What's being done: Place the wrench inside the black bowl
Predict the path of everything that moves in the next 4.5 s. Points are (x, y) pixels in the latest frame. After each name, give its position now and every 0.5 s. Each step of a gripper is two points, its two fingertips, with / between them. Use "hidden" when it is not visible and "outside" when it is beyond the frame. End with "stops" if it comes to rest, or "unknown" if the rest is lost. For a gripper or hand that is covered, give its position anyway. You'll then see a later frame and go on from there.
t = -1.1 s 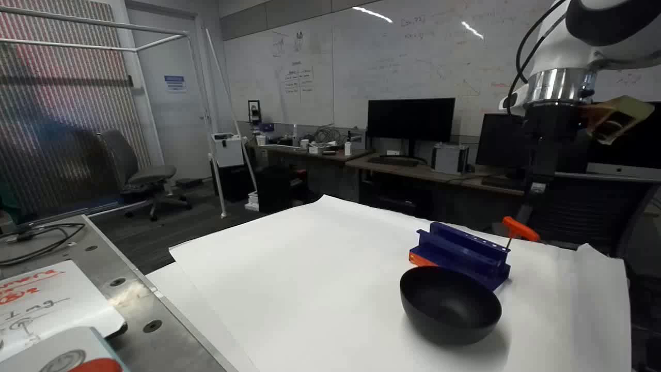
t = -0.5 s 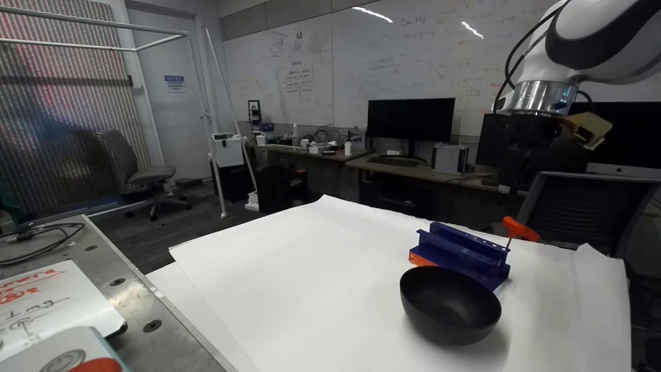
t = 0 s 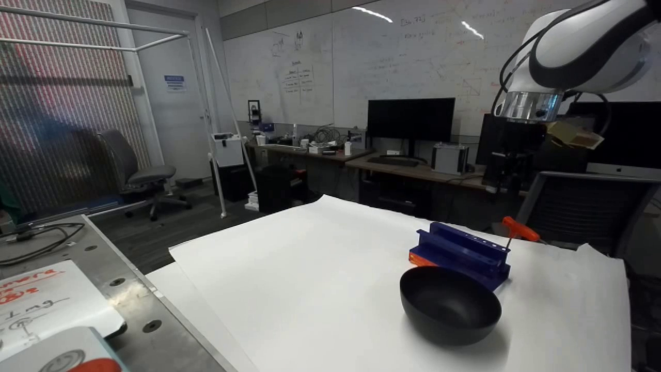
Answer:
orange T-handle wrench: (514, 240) (514, 240) (515, 240) (514, 234) (510, 222) (496, 194) (491, 193) (496, 207) (502, 224) (482, 239)
blue tool holder: (460, 257) (460, 257) (460, 257) (457, 256) (453, 254) (446, 253) stops
gripper: (510, 200)/(491, 205) (526, 219)/(505, 225) (529, 233)/(516, 237) (526, 239)/(522, 241) (521, 225)/(517, 227) (506, 196)/(501, 196) (500, 187)/(495, 184) (510, 221)/(504, 217) (517, 225)/(511, 220) (495, 241)/(490, 237)

